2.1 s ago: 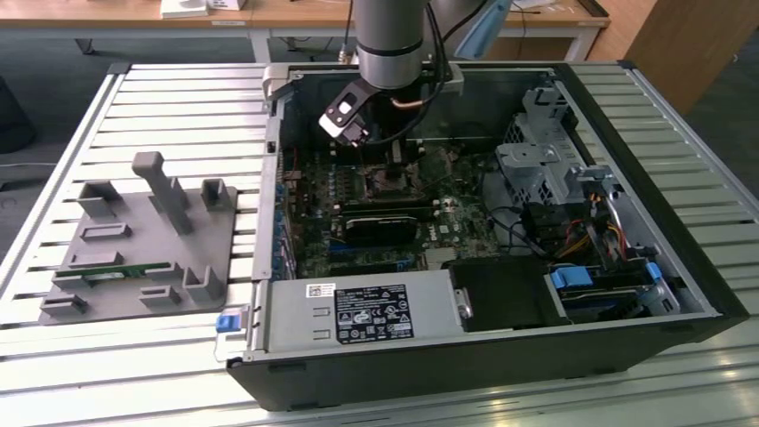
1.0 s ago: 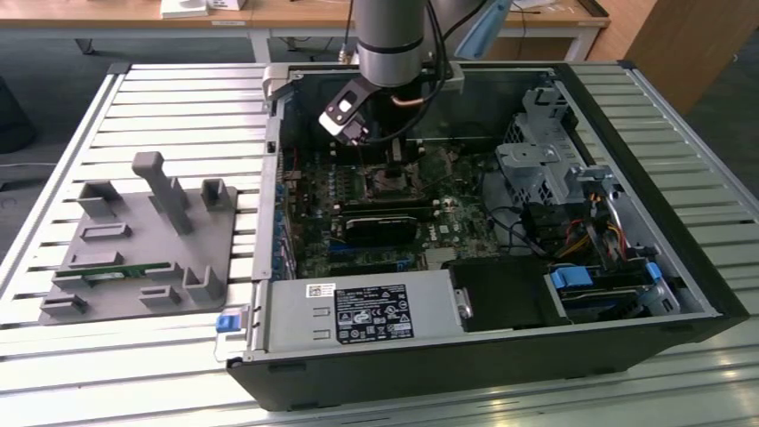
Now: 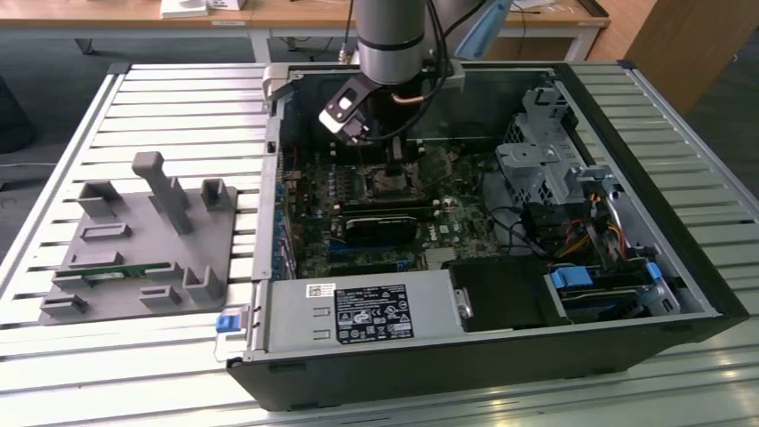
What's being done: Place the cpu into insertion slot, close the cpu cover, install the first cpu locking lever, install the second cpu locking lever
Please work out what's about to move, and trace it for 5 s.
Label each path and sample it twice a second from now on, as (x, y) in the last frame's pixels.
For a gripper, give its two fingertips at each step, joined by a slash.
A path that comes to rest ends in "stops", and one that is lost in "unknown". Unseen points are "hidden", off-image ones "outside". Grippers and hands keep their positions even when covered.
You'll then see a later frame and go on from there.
gripper: (392, 181)/(392, 181) (393, 180)/(392, 180) (393, 175)/(393, 175) (394, 168)/(394, 167) (393, 166)/(393, 165) (396, 166)/(396, 165) (400, 166)/(400, 165) (401, 168)/(401, 168) (402, 172)/(402, 171) (404, 172)/(404, 171) (413, 171)/(413, 170)

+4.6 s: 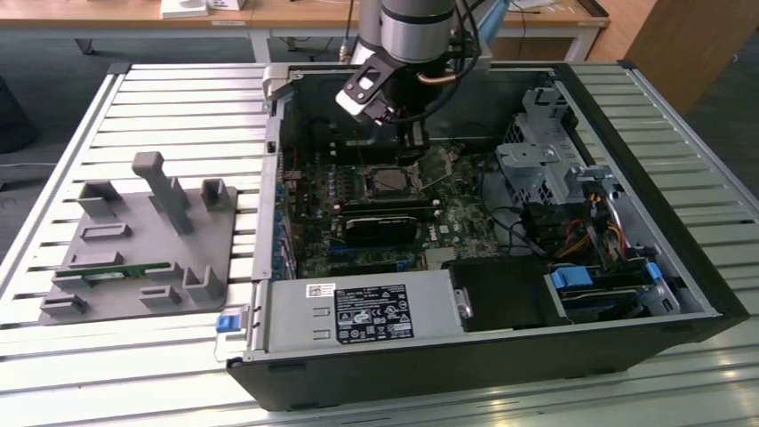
gripper: (405, 171)/(405, 171) (415, 170)/(415, 170) (417, 168)/(417, 168) (421, 168)/(421, 167) (429, 167)/(428, 167) (433, 166)/(433, 166) (439, 166)/(439, 166) (441, 166)/(441, 165) (443, 165)/(443, 164) stops

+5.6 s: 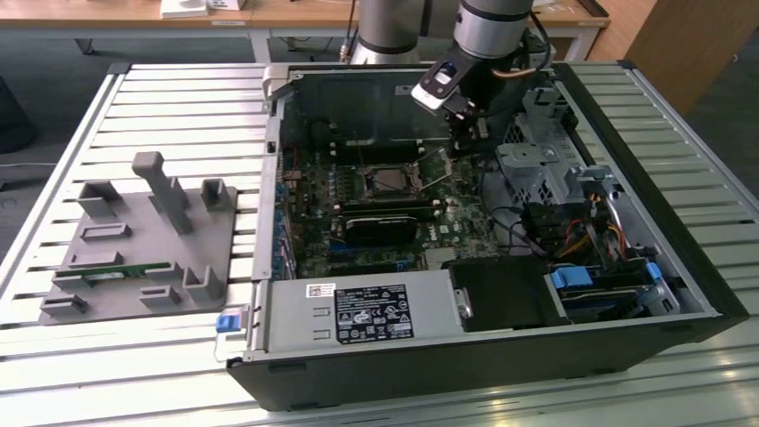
gripper: (454, 163)/(454, 162) (457, 162)/(457, 162) (460, 162)/(460, 162) (460, 165)/(460, 164) (459, 167)/(459, 167) (456, 167)/(456, 167) (453, 164)/(453, 164) (447, 165)/(447, 164) (442, 165)/(442, 165) (438, 165)/(438, 165) (433, 166)/(433, 166)

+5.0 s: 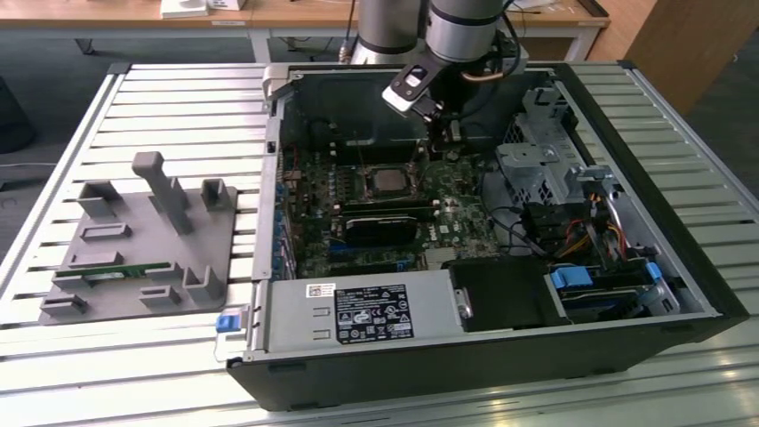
metal cpu locking lever: (422, 174) (420, 174) (418, 173) (416, 173) (415, 173) (414, 173) (413, 174) (412, 174) (409, 175) stops
gripper: (433, 166)/(433, 166) (428, 166)/(428, 166) (425, 167)/(425, 167) (422, 168)/(422, 167) (420, 168)/(420, 168) (418, 170)/(418, 170) (416, 171)/(415, 171) (411, 171)/(411, 171) (406, 172)/(406, 171) (399, 172)/(399, 172) (396, 172)/(396, 172)

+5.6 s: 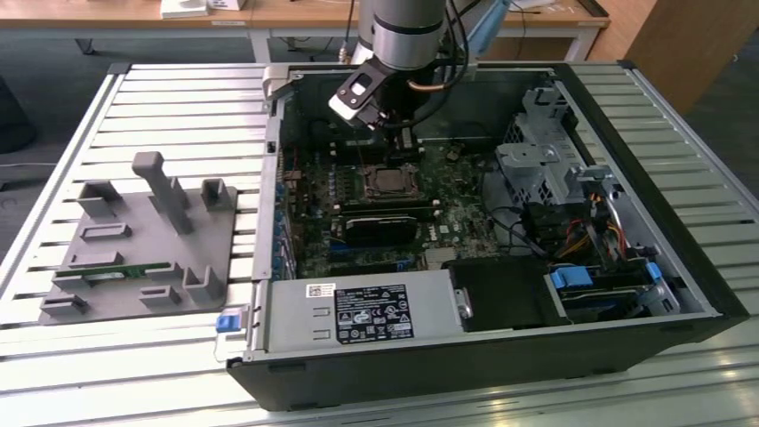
gripper: (392, 172)/(392, 172) (391, 173)/(391, 172) (390, 173)/(390, 172) (390, 173)/(390, 172) (390, 170)/(390, 170) (390, 165)/(390, 165) (391, 157)/(391, 156) (392, 147)/(392, 147) stops

